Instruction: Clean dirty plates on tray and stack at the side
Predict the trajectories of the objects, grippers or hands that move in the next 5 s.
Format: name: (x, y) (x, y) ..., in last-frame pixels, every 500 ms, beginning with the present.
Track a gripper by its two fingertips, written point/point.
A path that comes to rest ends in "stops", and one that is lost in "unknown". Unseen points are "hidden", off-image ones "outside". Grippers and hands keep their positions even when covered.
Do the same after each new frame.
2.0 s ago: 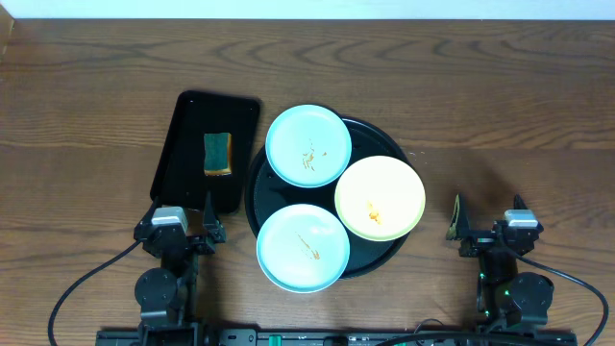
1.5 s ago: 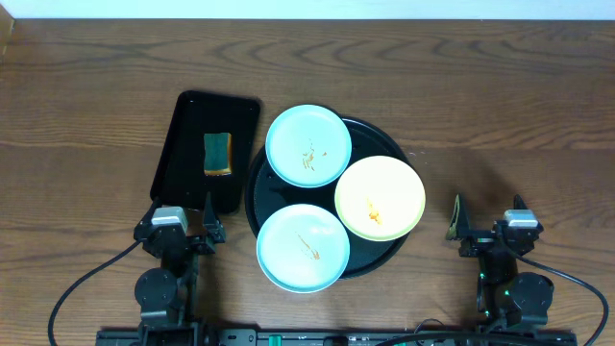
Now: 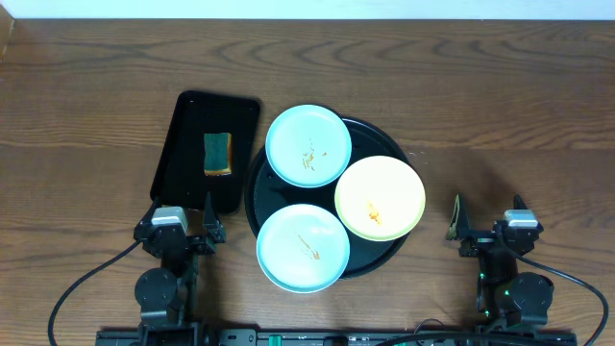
robot's left gripper: (160, 199)/(208, 195) (160, 199)/(208, 195) (160, 191)/(208, 187) (154, 169)/(203, 166) (156, 173)/(204, 169) (156, 173)/(204, 169) (156, 173)/(204, 169) (152, 177)/(202, 173) (155, 183)/(205, 180) (165, 150)/(214, 150) (151, 128)/(201, 124)
robot's right gripper: (459, 196)/(513, 197) (453, 196)/(506, 193) (456, 190)/(509, 189) (459, 163)/(512, 164) (455, 167)/(507, 167) (454, 170)/(506, 169) (453, 170)/(506, 170) (457, 163)/(511, 161) (457, 167)/(512, 164) stops

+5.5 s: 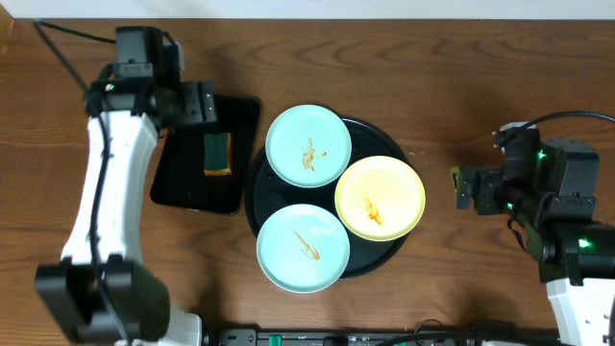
robot's left gripper: (164, 112)/(209, 108) (187, 140)/(224, 138) (198, 152)/(226, 152) (199, 156)/(226, 157) (209, 164)/(218, 164) (212, 163)/(214, 163) (195, 144)/(218, 145) (195, 150)/(222, 151) stops

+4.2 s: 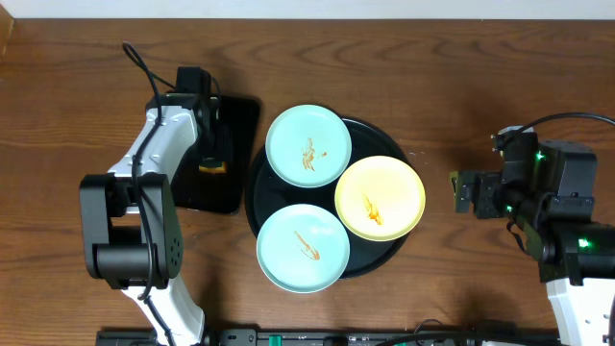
green and yellow sponge: (213, 153) (213, 153) (213, 153) (213, 153) (213, 153) (208, 137) (209, 147) (209, 149) (210, 143) (213, 147) (230, 139)
robot's left gripper: (195, 154)/(223, 155) (194, 154)/(224, 155) (194, 153)/(224, 154) (196, 148)/(223, 149) (210, 156)/(212, 156) (204, 140)/(206, 140) (205, 152)/(210, 152) (205, 157)/(207, 157) (207, 149)/(209, 149) (210, 147)/(212, 147) (211, 140)/(212, 139)
robot's right gripper: (451, 175)/(504, 172) (451, 175)/(504, 172) (451, 175)/(504, 173) (451, 176)/(504, 174) (451, 177)/(504, 174) (451, 177)/(504, 174) (451, 177)/(504, 174) (438, 173)/(484, 170) (420, 176)/(463, 172) (419, 178)/(460, 175) (422, 179)/(451, 178)

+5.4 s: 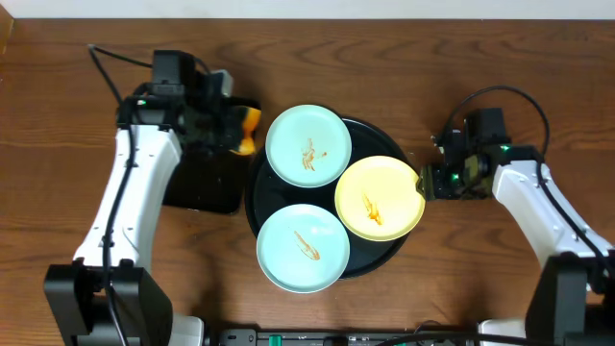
green and yellow sponge: (245, 131) (329, 157) (386, 210) (390, 211) (391, 212) (381, 204) (359, 181) (344, 153) (277, 138) (226, 127) (219, 126)
yellow plate: (380, 198) (380, 198) (381, 200) (381, 200) (381, 201) (381, 201) (381, 201) (384, 195) (397, 172) (403, 149) (412, 131)
robot's left gripper: (242, 134)/(244, 134) (323, 158)/(325, 159) (380, 208)/(382, 209) (394, 205)/(395, 206) (393, 208)/(395, 209) (376, 206)/(378, 207) (350, 186)/(352, 187) (328, 154)/(330, 155) (265, 137)/(267, 137) (215, 129)/(217, 129) (212, 129)/(213, 129)
robot's right gripper: (417, 187)/(440, 187) (419, 195)/(421, 195) (421, 195)/(421, 195) (421, 195)/(421, 195) (422, 195)/(422, 195) (422, 195)/(422, 195) (422, 197)/(422, 197) (423, 191)/(423, 191) (445, 161)/(445, 161) (444, 135)/(444, 135) (450, 126)/(450, 126)

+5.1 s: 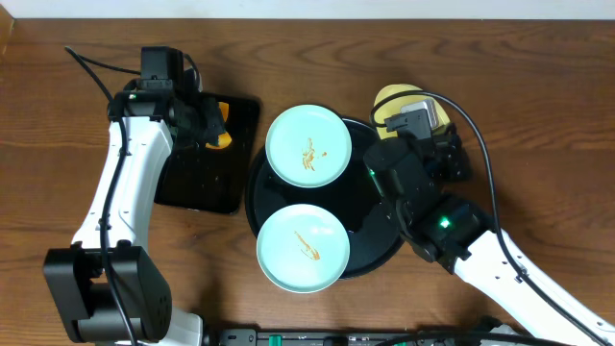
green and yellow sponge: (218, 126) (218, 126) (218, 126) (218, 126) (218, 131) (218, 135) (218, 135) (218, 135) (221, 137) (256, 160) (295, 182)
yellow plate: (413, 127) (423, 131) (484, 126) (480, 135) stops
light blue plate: (303, 248) (303, 248) (303, 248) (303, 248) (303, 248) (303, 248) (303, 248) (304, 249) (306, 254) (328, 236) (343, 222)
robot's left gripper: (212, 129)/(213, 129) (212, 129)/(214, 129) (212, 129)/(214, 129) (212, 129)/(214, 129) (212, 134)/(214, 133) (212, 138)/(214, 138) (212, 138)/(214, 138) (212, 139)/(214, 138) (212, 140)/(214, 139) (251, 160)/(252, 160) (310, 203)/(311, 203)
robot's right gripper: (450, 127)/(450, 127) (469, 134)/(469, 134) (524, 149)/(524, 149) (514, 157)/(514, 157) (491, 127)/(508, 134) (375, 197)/(389, 196) (343, 239)/(359, 236) (346, 249)/(350, 249) (347, 246)/(347, 246) (367, 227)/(367, 227) (387, 212)/(387, 212)

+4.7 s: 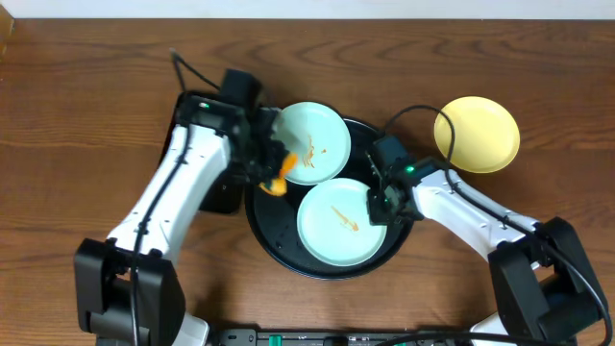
green and yellow sponge: (278, 174) (307, 188) (337, 202) (361, 215) (365, 221) (360, 221) (344, 211) (327, 202) (301, 175) (251, 159) (223, 158)
robot's left gripper: (277, 176)/(279, 177) (330, 213)/(331, 214) (359, 217)/(361, 217) (360, 216)/(362, 216) (369, 220)/(371, 220) (366, 224)/(368, 224) (340, 207)/(342, 206) (315, 204)/(317, 204) (295, 176)/(297, 176) (235, 163)/(237, 163) (213, 160)/(215, 160)
robot's right gripper: (384, 214)/(384, 214) (387, 212)/(387, 212) (388, 213)/(388, 213) (388, 213)/(388, 213) (388, 213)/(388, 213) (389, 214)/(389, 214) (390, 214)/(390, 214) (390, 214)/(390, 214) (388, 216)/(397, 215) (383, 223)/(384, 223) (385, 219)/(385, 219)

